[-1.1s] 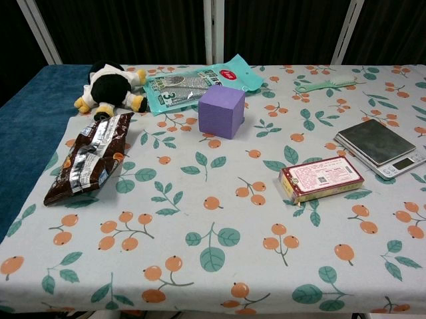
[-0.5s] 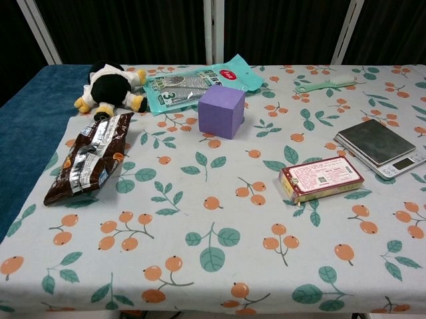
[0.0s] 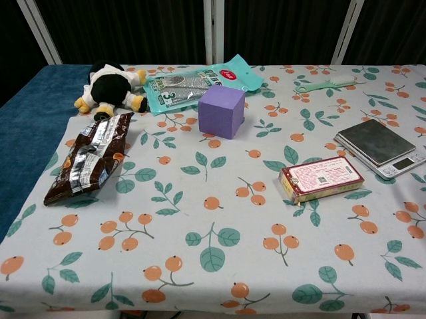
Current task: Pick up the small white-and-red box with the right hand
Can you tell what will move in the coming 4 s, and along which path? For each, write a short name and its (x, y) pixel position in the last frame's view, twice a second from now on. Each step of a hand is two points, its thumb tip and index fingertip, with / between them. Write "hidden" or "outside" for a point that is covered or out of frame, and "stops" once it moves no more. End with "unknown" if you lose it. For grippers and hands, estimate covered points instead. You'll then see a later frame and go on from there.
small white-and-red box: (322, 179) (322, 179) (322, 179) (322, 179) (322, 179) (322, 179) (317, 179) (370, 124) (390, 125)
right robot hand: outside (425, 197)/(395, 168) (425, 201)/(387, 172) (408, 204)/(365, 157) (379, 202)/(332, 133) (331, 198)/(288, 144) (324, 198)/(292, 161) (373, 145)/(346, 106) (393, 143)/(368, 107)

